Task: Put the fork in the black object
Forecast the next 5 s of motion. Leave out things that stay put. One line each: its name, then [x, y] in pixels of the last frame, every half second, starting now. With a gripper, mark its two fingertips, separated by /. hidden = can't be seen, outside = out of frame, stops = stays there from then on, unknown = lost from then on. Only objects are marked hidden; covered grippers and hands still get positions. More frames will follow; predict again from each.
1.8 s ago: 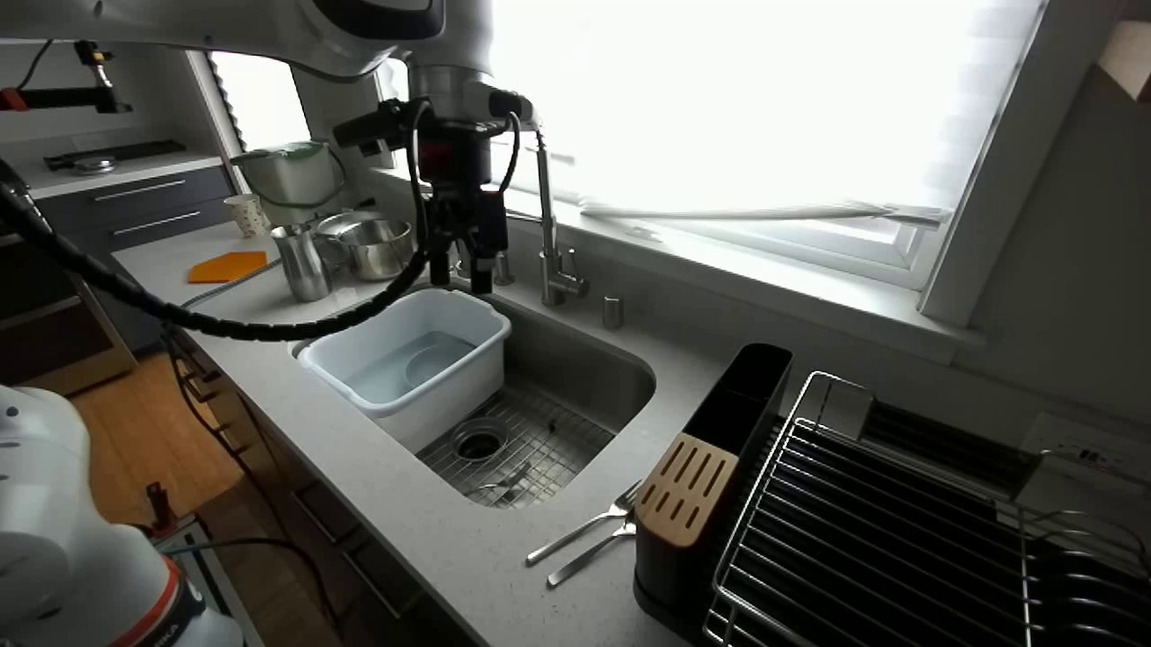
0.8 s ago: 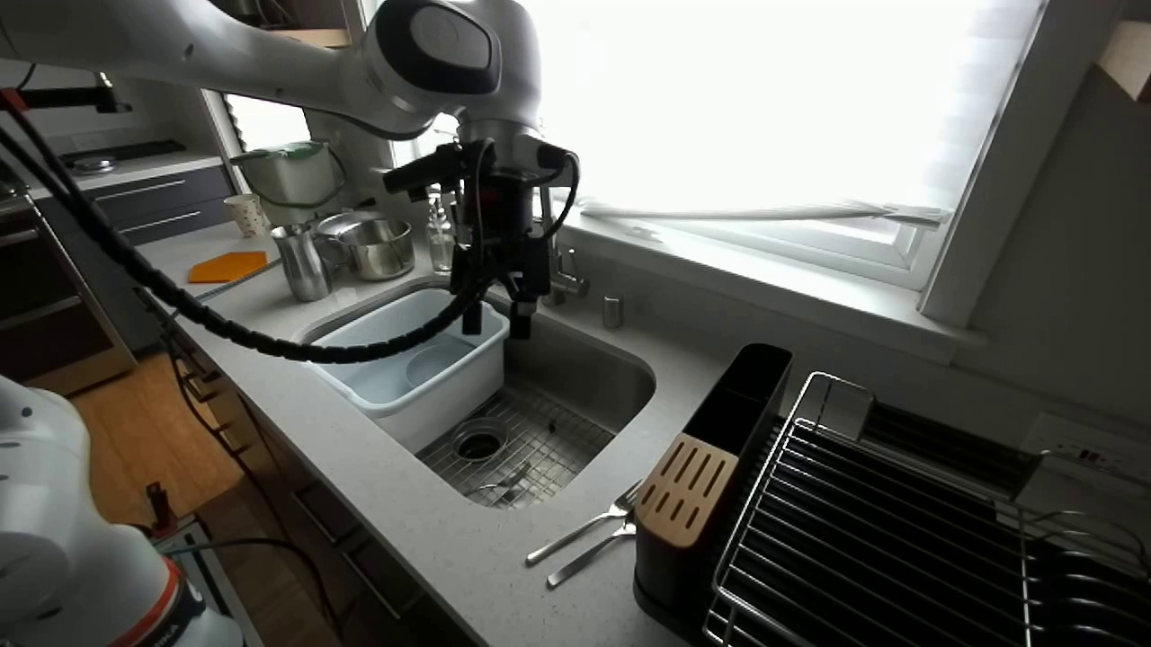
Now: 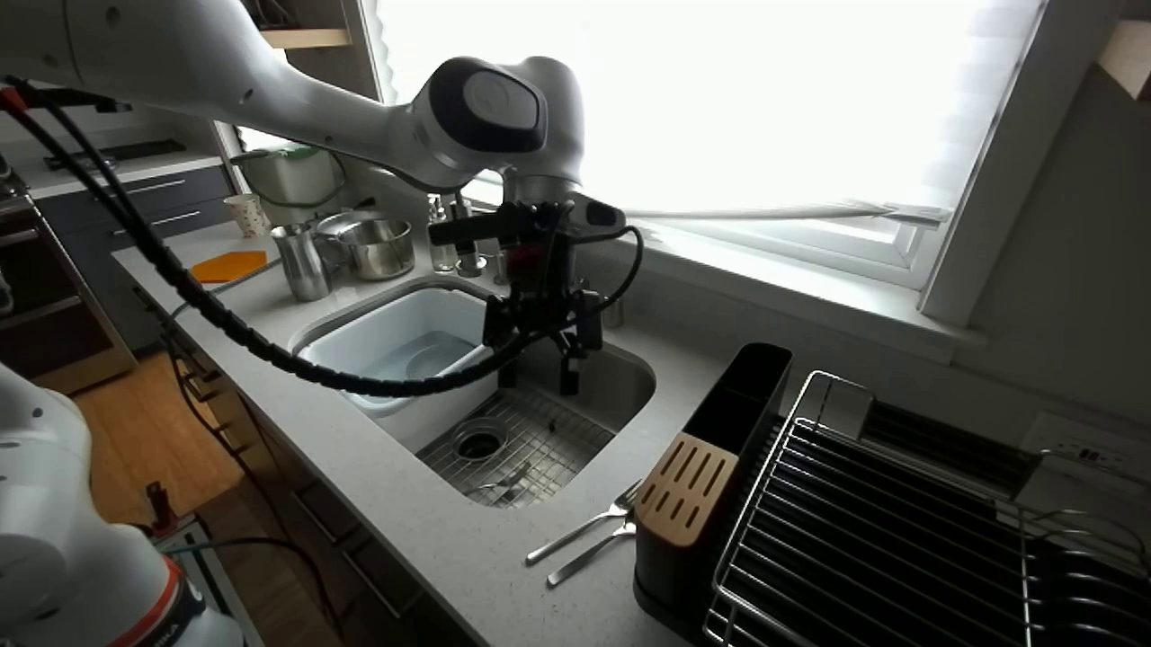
silver fork: [590, 523] [590, 523] [590, 523] [590, 523] [590, 523] [590, 523] [590, 523] [590, 523] [589, 522] [587, 492] [580, 433]
gripper: [569, 397]/[510, 391] [590, 452]/[533, 435] [591, 451]/[534, 433] [563, 478]/[512, 448] [583, 530]/[530, 491] [577, 544]/[530, 500] [576, 540]/[556, 520] [600, 542]/[563, 510] [585, 531]/[578, 525] [586, 521]/[582, 518] [581, 445]/[576, 441]

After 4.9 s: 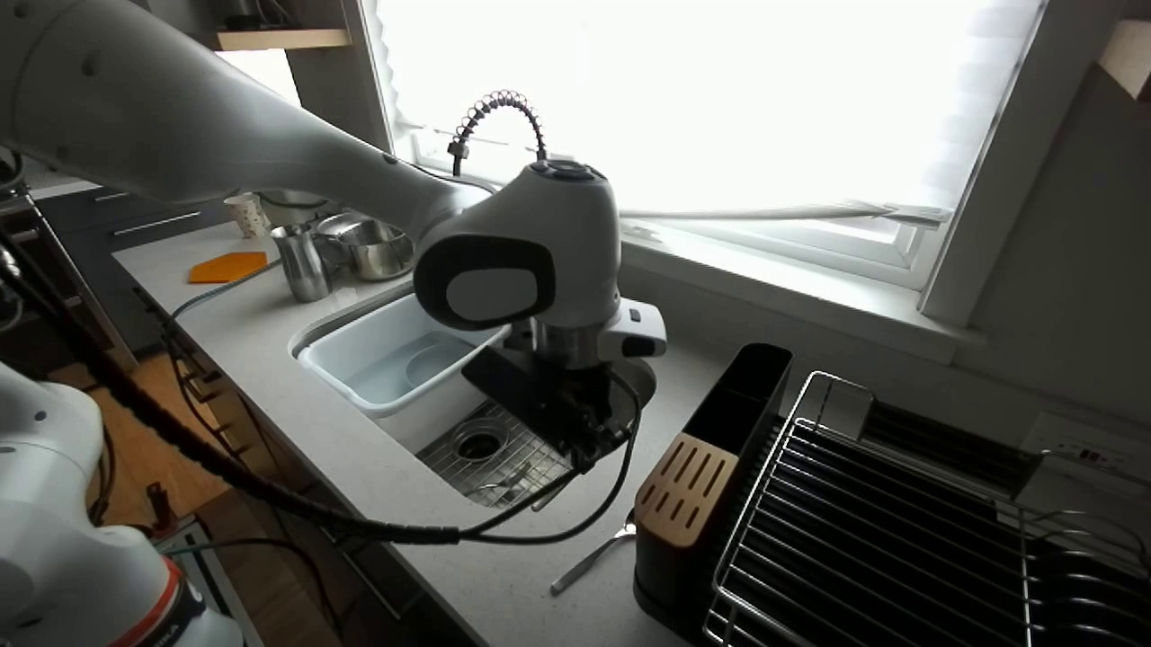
silver fork: [586, 464] [562, 353] [552, 318] [628, 308] [703, 299] [754, 312] [783, 340] [776, 369] [768, 382] [756, 400] [742, 408]
gripper: [585, 470]/[581, 467] [552, 379]/[548, 376] [556, 326]/[553, 322] [648, 292]/[645, 288] [711, 301]/[708, 297] [746, 323]/[743, 319] [776, 360]/[774, 355] [764, 387]/[762, 382] [757, 398]/[756, 393] [749, 415]/[749, 410] [744, 427]/[740, 400]

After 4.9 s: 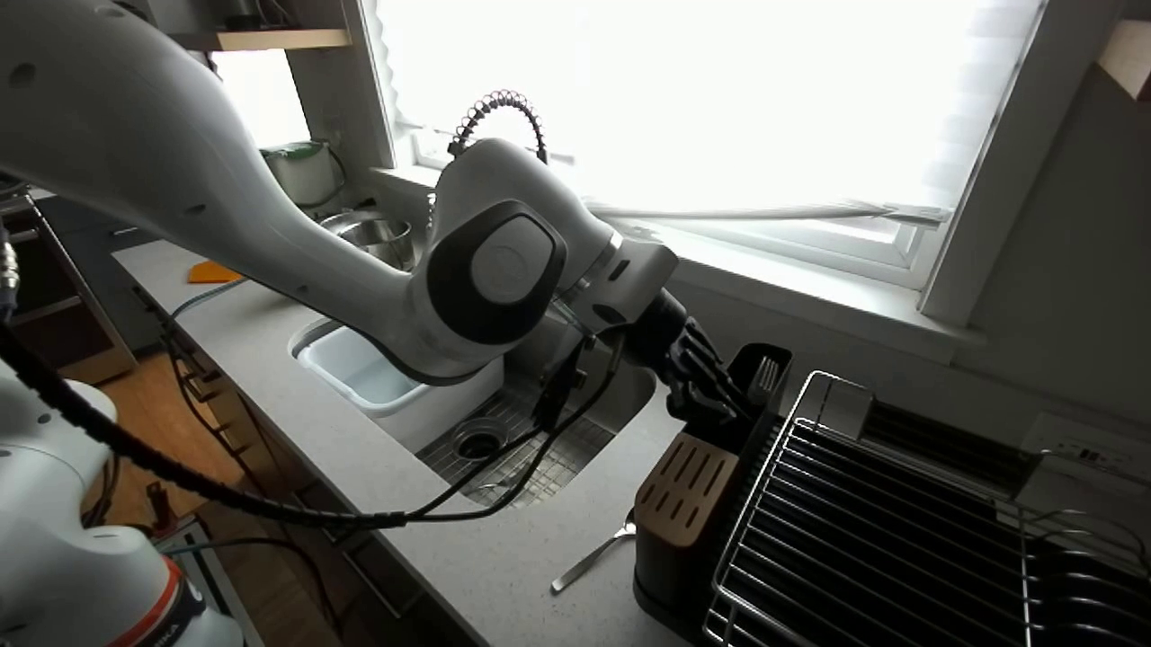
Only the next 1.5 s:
gripper: [746, 427]/[743, 409] [736, 418]/[730, 368] [721, 383]/[714, 325] [670, 354]/[664, 300]

